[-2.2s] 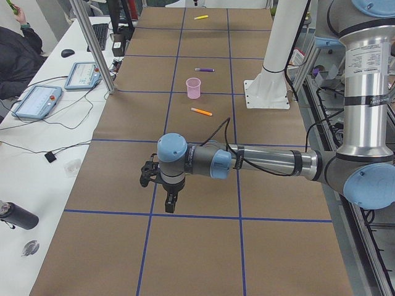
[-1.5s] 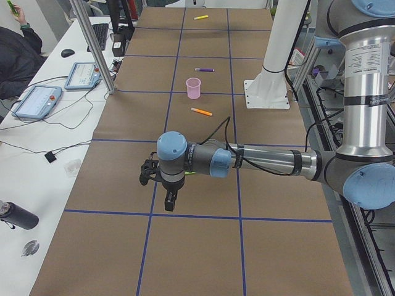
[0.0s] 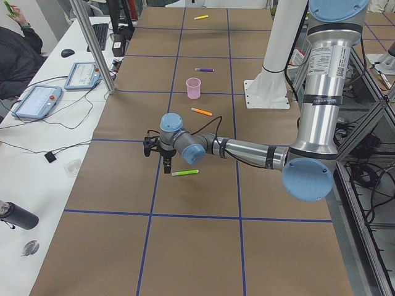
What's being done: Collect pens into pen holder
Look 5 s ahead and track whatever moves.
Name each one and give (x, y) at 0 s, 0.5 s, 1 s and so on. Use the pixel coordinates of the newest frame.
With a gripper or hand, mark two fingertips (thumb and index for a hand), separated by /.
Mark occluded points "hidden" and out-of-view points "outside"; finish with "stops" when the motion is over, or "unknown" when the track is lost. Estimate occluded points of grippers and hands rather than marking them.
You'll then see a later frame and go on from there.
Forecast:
green highlighter pen: (185, 173) (185, 173) (185, 173) (185, 173) (185, 173) (181, 163) (170, 132) (158, 93) (156, 82) stops
person's hand: (9, 15)/(10, 7) (8, 17)/(8, 8) (7, 18)/(6, 8) (7, 20)/(6, 10) (8, 21)/(7, 13) (8, 21)/(6, 11) (9, 21)/(8, 12) (11, 22)/(11, 14) (11, 21)/(12, 14) (10, 21)/(11, 13) (7, 22)/(8, 15)
robot's left gripper: (166, 172)/(166, 156) (174, 178)/(173, 163) (176, 179)/(176, 166) (177, 179)/(176, 170) (177, 176)/(177, 173) (171, 163)/(171, 161) (146, 124)/(147, 122) (142, 87)/(143, 85) (147, 78)/(148, 76) stops
robot's right gripper: (193, 4)/outside (193, 4)/outside (193, 4)/outside (193, 4)/outside (193, 4)/outside (192, 4)/outside (194, 7)/(194, 3) (196, 13)/(194, 8) (199, 16)/(196, 11) stops

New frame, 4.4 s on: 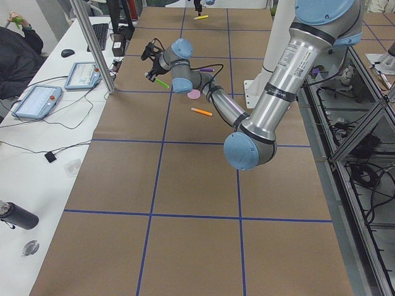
green highlighter pen: (158, 81) (158, 82) (158, 82) (158, 83) (158, 83) (158, 83) (159, 81) (168, 78) (182, 74) (191, 74) (192, 79)
yellow highlighter pen: (201, 17) (201, 17) (201, 17) (201, 17) (201, 17) (201, 17) (199, 17) (195, 15) (190, 14) (187, 12) (185, 11)
person's hand: (11, 20)/(12, 13) (8, 22)/(8, 15) (5, 23)/(4, 16) (4, 24)/(3, 18) (5, 26)/(3, 21) (6, 28)/(3, 23) (6, 29)/(3, 23) (6, 28)/(3, 23) (6, 27)/(3, 22) (6, 25)/(2, 20) (6, 24)/(2, 17)
robot's left gripper: (148, 78)/(149, 76) (147, 79)/(149, 76) (147, 79)/(149, 77) (148, 80)/(149, 78) (148, 81)/(149, 78) (148, 80)/(149, 78) (148, 79)/(149, 77) (160, 72)/(161, 70) (175, 66)/(177, 64) (181, 68)/(183, 66) (181, 72)/(183, 70)
robot's right gripper: (199, 17)/(197, 12) (198, 17)/(196, 14) (199, 18)/(197, 15) (200, 20)/(198, 16) (200, 20)/(199, 17) (200, 20)/(199, 18) (199, 19)/(198, 18) (192, 18)/(192, 17) (188, 16)/(188, 15) (184, 13)/(184, 13) (183, 13)/(182, 12)

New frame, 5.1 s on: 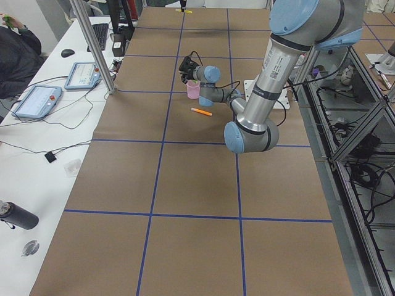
orange highlighter pen: (201, 112) (201, 112) (201, 112) (201, 112) (201, 112) (201, 112) (201, 112) (202, 111) (202, 111) (194, 105) (186, 99)
yellow highlighter pen: (184, 11) (183, 11) (179, 10) (176, 11) (176, 20) (176, 29) (177, 35) (177, 37) (177, 38) (177, 42) (178, 44)
person's hand: (6, 23)/(2, 16) (6, 23)/(4, 15) (9, 22)/(8, 16) (11, 22)/(12, 16) stops
robot's left gripper: (181, 73)/(182, 71) (181, 75)/(182, 73) (180, 78)/(186, 67) (176, 88)/(182, 75) (183, 98)/(187, 86) (194, 110)/(198, 98) (195, 113)/(199, 103) (196, 113)/(199, 106) (197, 113)/(198, 109) (194, 108)/(195, 106) (178, 99)/(179, 96)
robot's right gripper: (183, 13)/(182, 12) (180, 13)/(180, 12) (176, 12)/(176, 11) (173, 12)/(173, 12) (174, 16)/(173, 15) (175, 30)/(174, 29) (175, 37)/(174, 37) (175, 39)/(174, 38) (175, 39)/(174, 39) (175, 39)/(174, 39) (177, 48)/(176, 48)

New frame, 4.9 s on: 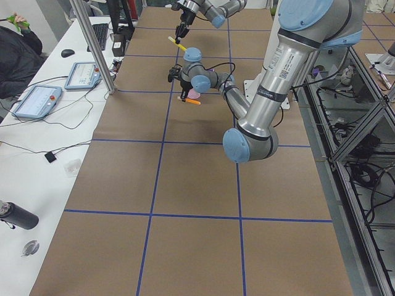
orange highlighter pen: (189, 101) (178, 95) (172, 93) (170, 94) (169, 91) (166, 82) (169, 78) (175, 76) (179, 74) hidden hidden
robot's left gripper: (183, 101)/(184, 99) (169, 93)/(170, 91) (165, 93)/(166, 90) (164, 94)/(165, 92) (163, 93)/(164, 91) (159, 79)/(160, 77) (167, 68)/(169, 66) (172, 68)/(174, 66) (172, 73)/(174, 71) (176, 75)/(177, 73) (181, 78)/(183, 76)
robot's right gripper: (176, 44)/(175, 44) (180, 61)/(179, 60) (183, 72)/(182, 71) (190, 76)/(188, 74) (192, 72)/(186, 68) (187, 62)/(185, 57) (191, 61)/(192, 55) (193, 67)/(194, 59) (196, 69)/(197, 61) (196, 73)/(197, 65) (197, 73)/(198, 66)

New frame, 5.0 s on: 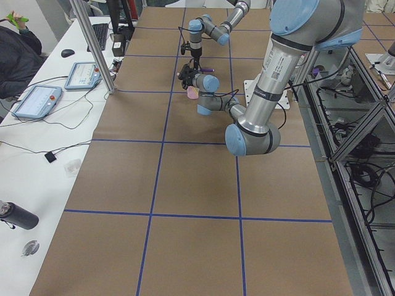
person's hand: (10, 18)/(13, 12) (11, 18)/(14, 12) (11, 20)/(14, 14) (11, 26)/(13, 20) (10, 31)/(12, 25) (10, 31)/(12, 25) (10, 31)/(12, 25) (11, 31)/(13, 25) (11, 30)/(14, 24) (12, 29)/(15, 23) (13, 27)/(15, 21)
robot's left gripper: (181, 78)/(183, 76) (184, 79)/(186, 75) (181, 78)/(188, 65) (166, 77)/(172, 62) (161, 77)/(167, 62) (161, 78)/(167, 63) (161, 80)/(167, 65) stops

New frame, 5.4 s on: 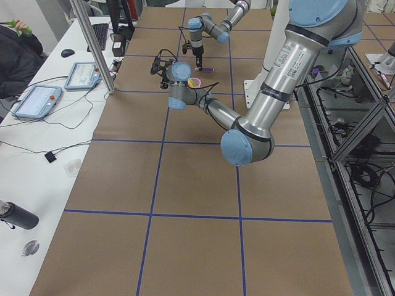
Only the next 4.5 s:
purple highlighter pen: (204, 69) (196, 63) (188, 56) (183, 53) (187, 62) (189, 70) (190, 75) (192, 81) (193, 87) (193, 87)
person's hand: (14, 26)/(16, 20) (13, 25)/(15, 18) (12, 24)/(14, 17) (10, 23)/(13, 16) (9, 24)/(12, 18) (8, 25)/(10, 19) (5, 27)/(4, 21) stops
robot's left gripper: (162, 83)/(167, 68) (158, 87)/(163, 72) (144, 116)/(150, 100) (142, 169)/(149, 152) (128, 189)/(136, 172) (125, 191)/(133, 175) (125, 194)/(133, 177) (127, 202)/(134, 185) (128, 205)/(135, 187) (129, 211)/(138, 193)
robot's right gripper: (200, 71)/(201, 69) (192, 58)/(192, 57) (178, 47)/(178, 47) (179, 52)/(179, 52) (186, 61)/(185, 61) (185, 70)/(184, 69) (187, 75)/(186, 74) (188, 77)/(187, 75) (189, 72)/(186, 66) (180, 47)/(180, 40)

